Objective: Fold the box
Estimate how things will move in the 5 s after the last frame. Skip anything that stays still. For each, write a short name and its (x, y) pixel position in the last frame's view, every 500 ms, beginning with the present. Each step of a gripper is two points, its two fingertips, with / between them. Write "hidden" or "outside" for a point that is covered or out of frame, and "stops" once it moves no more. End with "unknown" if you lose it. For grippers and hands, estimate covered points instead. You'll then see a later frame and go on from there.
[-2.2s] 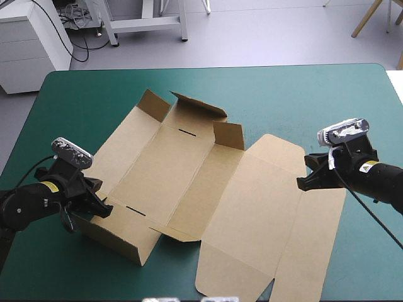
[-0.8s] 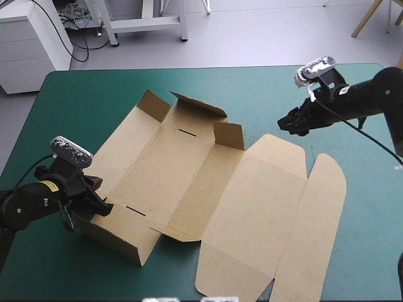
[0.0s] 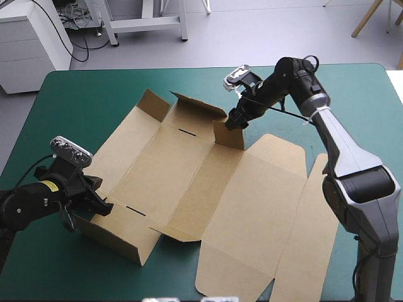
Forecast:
brown cardboard box: (215, 198) (214, 198) (212, 198) (211, 198) (203, 207) stops
left gripper: (101, 181)/(101, 201) (101, 179)/(101, 198) (101, 176)/(101, 196) (101, 174)/(101, 194) (101, 172)/(101, 193) (102, 170)/(102, 191) (102, 170)/(102, 190) (102, 169)/(102, 190) (89, 157)/(89, 172) (77, 145)/(76, 155) (48, 140)/(50, 149)
right gripper: (229, 129)/(227, 122) (225, 132)/(224, 126) (221, 135)/(221, 130) (216, 139)/(217, 134) (200, 148)/(201, 144) (197, 147)/(201, 133) (227, 123)/(232, 111) (263, 95)/(268, 89) (293, 119)/(298, 112) (323, 143)/(329, 136) (335, 152)/(340, 145)

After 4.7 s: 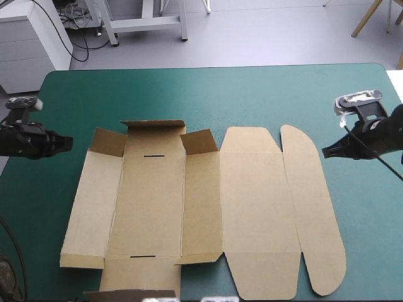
brown cardboard box: (203, 208) (203, 208) (203, 208) (203, 208) (203, 208) (204, 209) (211, 205) (209, 198) (212, 205) (223, 213) (225, 214)
left gripper: (72, 140)/(71, 148) (32, 139)/(36, 150) (28, 157)/(22, 173) (76, 195)/(52, 214) (101, 212)/(80, 227) (100, 214)/(94, 220) (110, 190)/(106, 194) (131, 137)/(127, 141) (157, 125)/(156, 130) (179, 129)/(178, 134) (189, 131)/(188, 136)
right gripper: (335, 152)/(341, 145) (335, 153)/(340, 145) (334, 152)/(340, 145) (334, 152)/(340, 144) (334, 151)/(339, 143) (334, 150)/(339, 143) (333, 145)/(339, 137) (336, 142)/(344, 125) (340, 142)/(349, 121) (338, 144)/(347, 123) (338, 135)/(345, 115)

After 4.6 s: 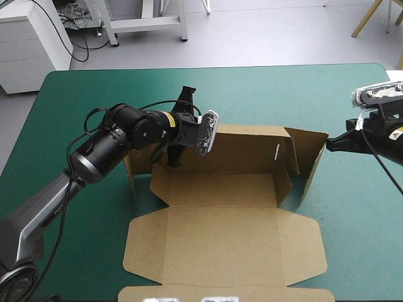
left gripper: (183, 130)/(181, 135) (190, 131)/(189, 136) (198, 132)/(196, 138) (201, 132)/(200, 138) (201, 132)/(200, 138) (201, 132)/(200, 138) (201, 132)/(200, 138) (201, 132)/(200, 138) (201, 132)/(200, 138) (200, 131)/(198, 137) (197, 131)/(195, 137)
right gripper: (338, 144)/(347, 124) (338, 133)/(345, 113) (338, 122)/(343, 102) (331, 104)/(326, 88) (316, 101)/(313, 90) (305, 130)/(305, 123) (300, 153)/(298, 145) (293, 169)/(292, 162) (285, 181)/(284, 174) (271, 175)/(285, 171) (275, 168)/(283, 167)

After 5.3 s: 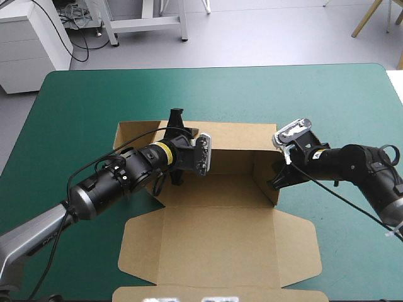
brown cardboard box: (218, 214) (215, 217) (218, 217) (223, 215) (225, 213) (230, 209) (235, 203) (237, 201) (239, 198) stops
left gripper: (195, 131)/(191, 155) (213, 142)/(206, 177) (214, 143)/(210, 180) (197, 134)/(199, 165) (125, 106)/(132, 122) (81, 113)/(89, 126) (78, 120)/(85, 134) (78, 120)/(86, 134) (79, 120)/(86, 133) (80, 121)/(87, 135) (81, 123)/(88, 137)
right gripper: (273, 167)/(279, 166) (269, 165)/(275, 164) (270, 164)/(276, 162) (273, 162)/(278, 161) (275, 161)/(280, 160) (280, 156)/(286, 155) (281, 148)/(290, 147) (271, 143)/(286, 140) (261, 138)/(283, 134) (275, 129)/(280, 115) (277, 128)/(280, 113)

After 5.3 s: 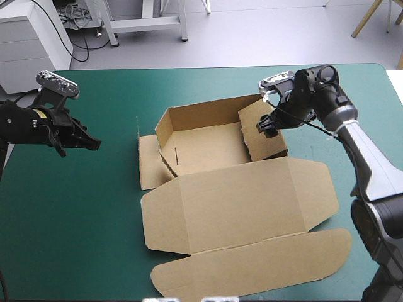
brown cardboard box: (239, 198) (239, 198) (246, 201) (263, 181) (267, 172) (267, 167) (266, 161) (262, 150) (256, 141) (260, 137) (255, 118)
left gripper: (81, 123)/(88, 137) (81, 127)/(88, 141) (77, 128)/(85, 141) (65, 141)/(73, 151) (87, 142)/(92, 151) (117, 140)/(121, 147) (144, 135)/(146, 141) (159, 121)/(161, 126) (173, 107)/(175, 114) (185, 105)/(189, 112) (189, 83)/(194, 88)
right gripper: (266, 135)/(281, 127) (260, 139)/(281, 133) (271, 136)/(279, 133) (301, 115)/(307, 112) (312, 106)/(318, 104) (317, 102)/(324, 99) (319, 98)/(325, 95) (306, 91)/(312, 89) (298, 87)/(304, 85) (298, 83)/(305, 80) (302, 72)/(308, 70)

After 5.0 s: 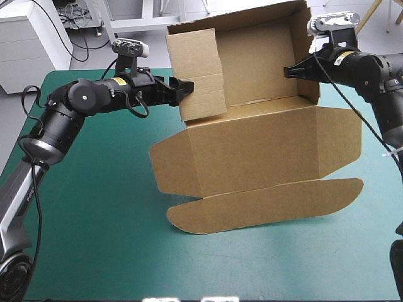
brown cardboard box: (255, 118) (254, 112) (255, 123) (254, 140) (242, 178) (241, 190) (241, 189) (241, 189) (241, 189) (241, 189) (251, 192)
left gripper: (189, 84)/(193, 88) (195, 70)/(204, 75) (194, 82)/(201, 84) (190, 97)/(196, 97) (179, 123)/(185, 123) (180, 129)/(189, 129) (173, 123)/(196, 122) (160, 119)/(173, 113) (118, 157)/(128, 162) (118, 197)/(126, 204) (119, 194)/(127, 202)
right gripper: (302, 72)/(308, 70) (303, 62)/(309, 61) (303, 72)/(309, 71) (299, 86)/(306, 85) (285, 119)/(291, 118) (281, 131)/(292, 130) (277, 127)/(303, 121) (290, 111)/(293, 95) (281, 118)/(302, 112) (273, 131)/(299, 128) (282, 128)/(288, 127)

